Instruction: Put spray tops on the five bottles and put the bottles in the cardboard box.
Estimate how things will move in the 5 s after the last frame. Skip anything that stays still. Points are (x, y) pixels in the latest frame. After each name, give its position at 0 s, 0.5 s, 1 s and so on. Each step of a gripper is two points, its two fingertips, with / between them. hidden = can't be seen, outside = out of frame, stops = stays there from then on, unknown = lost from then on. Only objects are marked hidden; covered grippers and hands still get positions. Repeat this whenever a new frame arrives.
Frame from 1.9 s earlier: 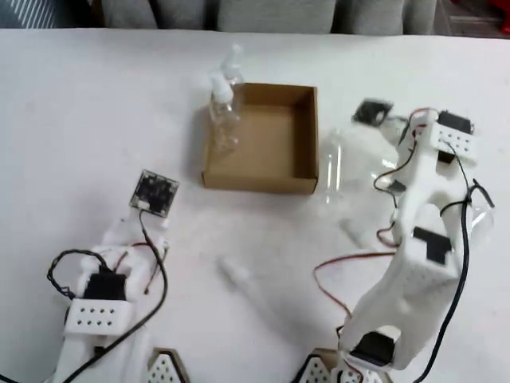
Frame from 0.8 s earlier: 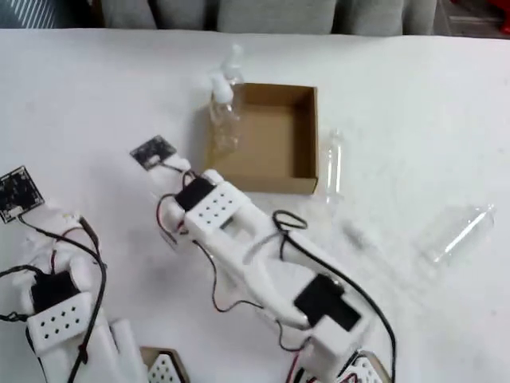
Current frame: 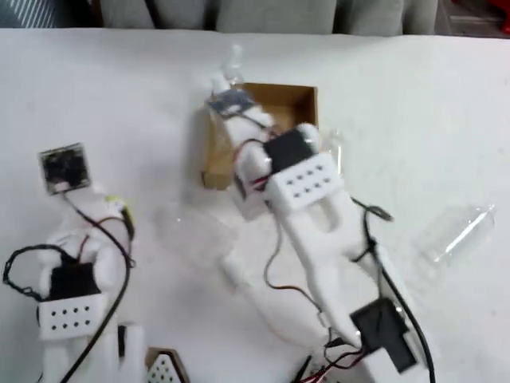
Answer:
clear plastic bottle: (196, 228) (196, 228) (196, 228) (196, 228) (194, 229) (183, 239) (178, 239) stops
white spray top: (252, 292) (252, 292) (252, 292) (252, 292) (252, 292) (245, 302) stops
left gripper: (83, 211)/(110, 197) (144, 201)/(190, 205) (150, 192)/(210, 196) (149, 192)/(210, 198) (153, 201)/(210, 209) (158, 206)/(201, 215) (153, 202)/(194, 208) (149, 202)/(199, 209) (146, 206)/(197, 208) (148, 218)/(195, 216) (150, 227)/(193, 223)
right gripper: (245, 188)/(266, 169) (263, 190)/(274, 182) (262, 191)/(272, 184) stops

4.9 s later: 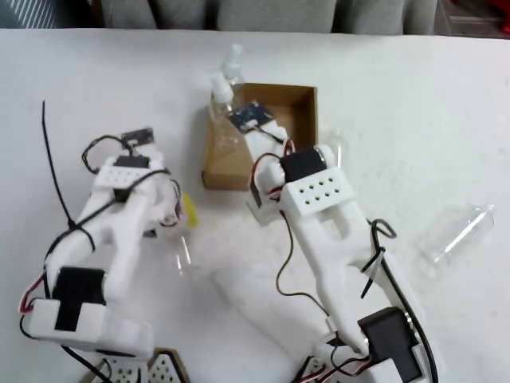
clear plastic bottle: (178, 238) (166, 233) (162, 231) (162, 231) (158, 231) (148, 232) (140, 234) (137, 233) (136, 231) (136, 231) (157, 215)
left gripper: (151, 228)/(194, 223) (148, 223)/(187, 221) (143, 221)/(188, 219) (140, 218)/(190, 214) (139, 212)/(184, 210) (134, 210)/(172, 209) (126, 209)/(164, 206) (122, 208)/(159, 205) (120, 207)/(158, 204) (120, 207)/(158, 204) (141, 195)/(183, 196)
right gripper: (261, 191)/(272, 184) (262, 200)/(272, 193) (257, 213)/(267, 205) (253, 222)/(262, 214) (253, 222)/(262, 214) (249, 241)/(259, 231) (239, 279)/(249, 266) (229, 295)/(241, 278) (222, 296)/(235, 279) (223, 294)/(232, 283) (260, 198)/(278, 191)

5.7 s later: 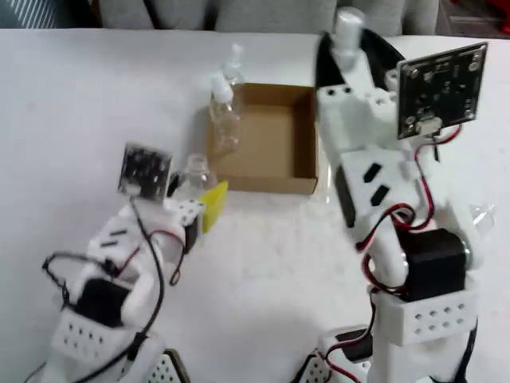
clear plastic bottle: (194, 185) (191, 196) (191, 201) (192, 203) (191, 206) (190, 208) (191, 208) (193, 209) (195, 203) (197, 194) (199, 173)
white spray top: (346, 53) (227, 61) (209, 65) (203, 91) (196, 124) (190, 161) (192, 167) (198, 174) (198, 172) (194, 163) (193, 141)
left gripper: (176, 172)/(227, 181) (177, 175)/(222, 185) (179, 177)/(222, 191) (182, 180)/(222, 196) (181, 181)/(220, 201) (178, 183)/(218, 203) (179, 184)/(220, 202) (183, 184)/(225, 200) (183, 179)/(227, 193) (182, 171)/(228, 183) (180, 148)/(231, 159)
right gripper: (325, 32)/(361, 29) (202, 45)/(243, 34) (186, 45)/(225, 37) (184, 73)/(217, 65) (178, 112)/(208, 102) (175, 155)/(198, 145) (177, 164)/(201, 154) (183, 171)/(210, 161) (214, 174)/(236, 167) (261, 175)/(273, 173) (290, 185)/(298, 185)

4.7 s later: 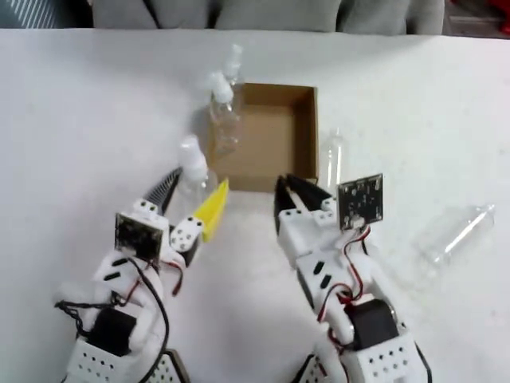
clear plastic bottle: (198, 190) (202, 161) (209, 130) (220, 131) (217, 136) (218, 137) (220, 139) (221, 140) (222, 144) (222, 150) (222, 154)
white spray top: (193, 160) (194, 127) (198, 91) (217, 94) (213, 98) (214, 99) (216, 101) (218, 103) (219, 109) (218, 119) (218, 125)
left gripper: (182, 168)/(228, 179) (182, 134)/(233, 145) (187, 100)/(240, 111) (206, 105)/(249, 115) (203, 113)/(243, 120) (204, 114)/(244, 122) (206, 117)/(245, 124) (208, 120)/(245, 127) (208, 124)/(247, 132) (205, 129)/(250, 140) (204, 131)/(251, 144)
right gripper: (280, 176)/(288, 175) (292, 191)/(300, 191) (296, 206)/(304, 206) stops

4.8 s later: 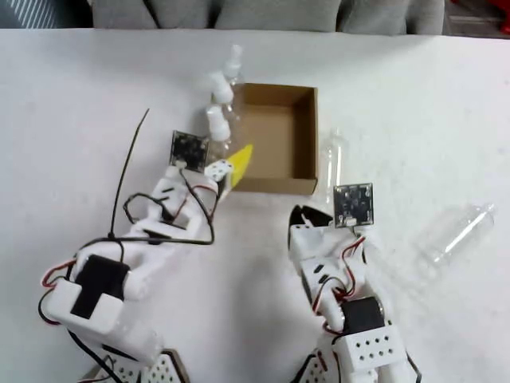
left gripper: (204, 132)/(253, 144) (204, 131)/(248, 144) (200, 148)/(246, 164) (117, 168)/(144, 171) (33, 188)/(41, 178) outside outside outside outside outside outside
right gripper: (296, 206)/(304, 206) (296, 206)/(304, 206) (296, 206)/(304, 206) (264, 210)/(271, 208) (232, 213)/(238, 209) (167, 253)/(172, 247) (142, 271)/(147, 264) (117, 289)/(123, 281) (85, 285)/(96, 274) (66, 278)/(85, 259) (58, 287)/(77, 267)

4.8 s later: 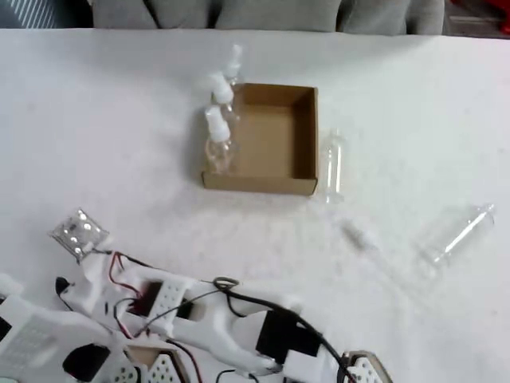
white spray top: (78, 310) (78, 310) (78, 310) (78, 310) (78, 310) (78, 310) (78, 310) (81, 309) (73, 279) (69, 237) (102, 219)
left gripper: outside outside outside outside outside (33, 289)/(46, 279) (45, 307)/(88, 280) (61, 311)/(103, 288) (61, 274)/(88, 259) (62, 220)/(81, 210) (94, 205)/(115, 199)
right gripper: (57, 279)/(79, 259) (59, 298)/(73, 279) (79, 278)/(91, 263) (99, 259)/(109, 246) (138, 228)/(147, 217) (177, 197)/(186, 189) (177, 199)/(186, 191) (185, 198)/(194, 191) (239, 196)/(250, 190) (312, 196)/(327, 192) (349, 203)/(365, 203)

